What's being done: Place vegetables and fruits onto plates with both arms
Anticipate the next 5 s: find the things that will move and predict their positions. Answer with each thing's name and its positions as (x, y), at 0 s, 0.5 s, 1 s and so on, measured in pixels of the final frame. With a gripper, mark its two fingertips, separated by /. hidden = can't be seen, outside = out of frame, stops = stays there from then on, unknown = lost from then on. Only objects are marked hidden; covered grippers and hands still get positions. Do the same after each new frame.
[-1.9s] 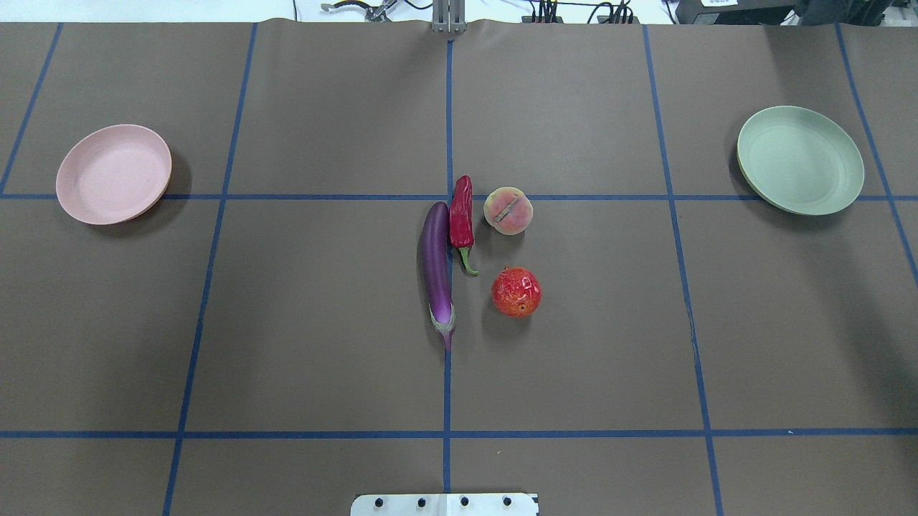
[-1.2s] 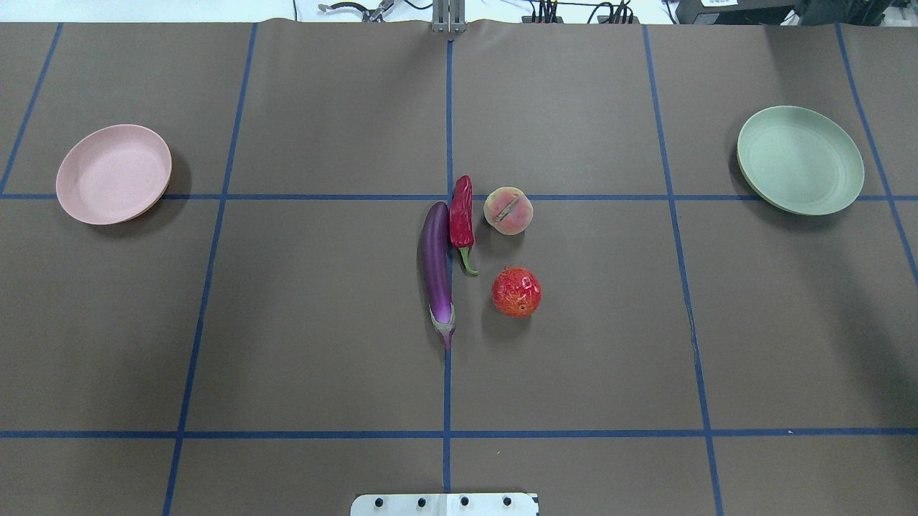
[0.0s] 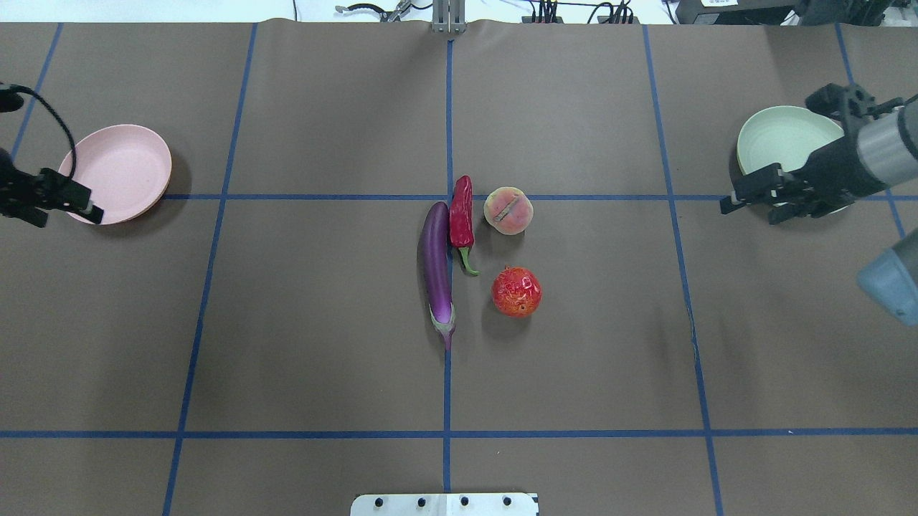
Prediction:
pink-yellow peach: (508, 211) (508, 211) (508, 211) (508, 211) (508, 211) (507, 211) (503, 210) (531, 175) (637, 113) (757, 111) (807, 140)
robot's left gripper: (46, 223)/(99, 220) (216, 239)/(270, 232) (292, 267)/(346, 264) (314, 278)/(368, 276) (316, 279)/(370, 277) (320, 281)/(374, 279) (359, 282)/(413, 281) (396, 284)/(449, 285) (419, 287)/(469, 289) (428, 294)/(466, 295) (441, 284)/(462, 283)
robot's right gripper: (724, 211)/(768, 219) (606, 202)/(652, 220) (537, 191)/(582, 211) (515, 187)/(557, 213) (503, 193)/(544, 220) (492, 198)/(533, 225) (486, 200)/(524, 226) (506, 167)/(538, 192) (634, 95)/(666, 121) (749, 99)/(786, 116) (795, 136)/(835, 148)

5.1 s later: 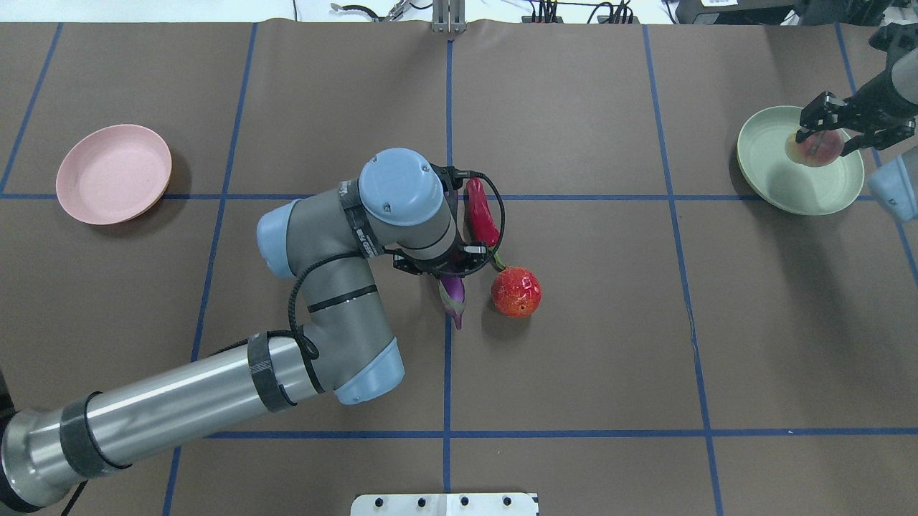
purple eggplant: (445, 251) (340, 178) (160, 131) (79, 126) (99, 136) (109, 140) stops
pink-yellow peach: (813, 146) (827, 173) (814, 157) hidden (821, 178) (816, 179) stops
red pomegranate: (516, 292) (516, 292) (516, 292) (516, 292) (516, 292) (516, 293) (514, 294) (507, 293) (521, 274) (617, 214) (726, 147)
robot's left gripper: (440, 273)/(460, 272) (339, 207)/(360, 202) (159, 163)/(179, 157) (69, 153)/(90, 150) (77, 135)/(127, 126) (112, 138)/(166, 122) (230, 182)/(280, 162) (344, 226)/(392, 206) (409, 233)/(457, 213) (441, 229)/(488, 210) (463, 230)/(508, 212)
robot's right gripper: (798, 140)/(838, 152) (795, 141)/(842, 154) (710, 143)/(757, 164) (572, 218)/(619, 248) (510, 264)/(556, 296) (491, 279)/(537, 309) (491, 277)/(536, 306) (489, 274)/(533, 302) (502, 260)/(538, 287) (585, 202)/(621, 231) (697, 133)/(736, 155)

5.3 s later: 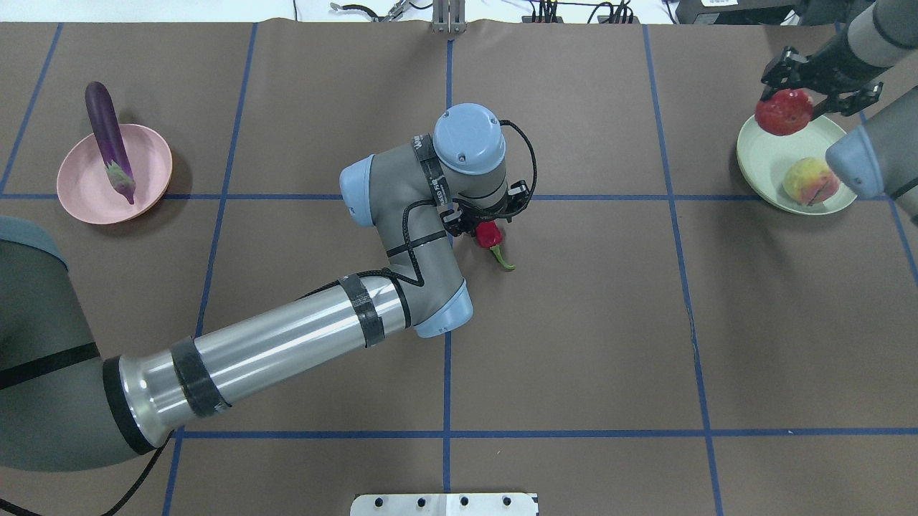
red chili pepper: (485, 224) (437, 180) (389, 136) (300, 134) (185, 159) (141, 172) stops
red pomegranate: (783, 112) (798, 117) (812, 121) (804, 129) (782, 138) (769, 137) stops
robot's left gripper: (470, 233)/(509, 218) (487, 210)/(506, 203) (429, 135)/(448, 125) (249, 139)/(269, 133) (146, 172)/(166, 166) (129, 181)/(152, 173) (100, 158)/(149, 138) (42, 184)/(96, 170) outside outside outside
robot's right gripper: (761, 102)/(803, 119) (836, 80)/(880, 94) (813, 105)/(857, 117) (781, 128)/(824, 137) (771, 125)/(823, 136) (762, 112)/(814, 123) (763, 104)/(815, 117) (830, 153)/(884, 169) outside outside outside

